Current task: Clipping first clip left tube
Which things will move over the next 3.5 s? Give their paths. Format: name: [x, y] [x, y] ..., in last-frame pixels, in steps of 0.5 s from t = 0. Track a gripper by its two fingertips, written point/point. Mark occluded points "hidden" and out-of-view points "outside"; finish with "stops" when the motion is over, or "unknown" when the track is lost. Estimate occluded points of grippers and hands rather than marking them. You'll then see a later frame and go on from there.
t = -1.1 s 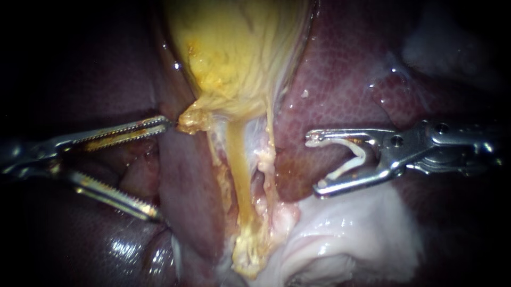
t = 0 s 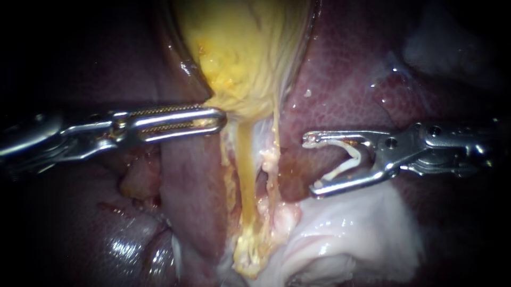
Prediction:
white surgical clip: [341, 161] [341, 161] [301, 180] [260, 199] [261, 217] [247, 234] [230, 241] [224, 240]
yellow gallbladder with duct: [242, 70] [239, 70] [234, 69] stops
left gripper: [224, 116]/[224, 124] [214, 112]/[215, 120] [200, 110]/[200, 118] [185, 108]/[186, 116] [185, 106]/[185, 113] [192, 104]/[193, 111] [202, 107]/[203, 114] [201, 108]/[201, 116]
right gripper: [303, 140]/[311, 191] [303, 140]/[311, 192] [271, 161]/[273, 210] [239, 182]/[235, 228] [238, 202]/[234, 249] [221, 222]/[225, 266] [202, 236]/[210, 262] [201, 242]/[204, 250]

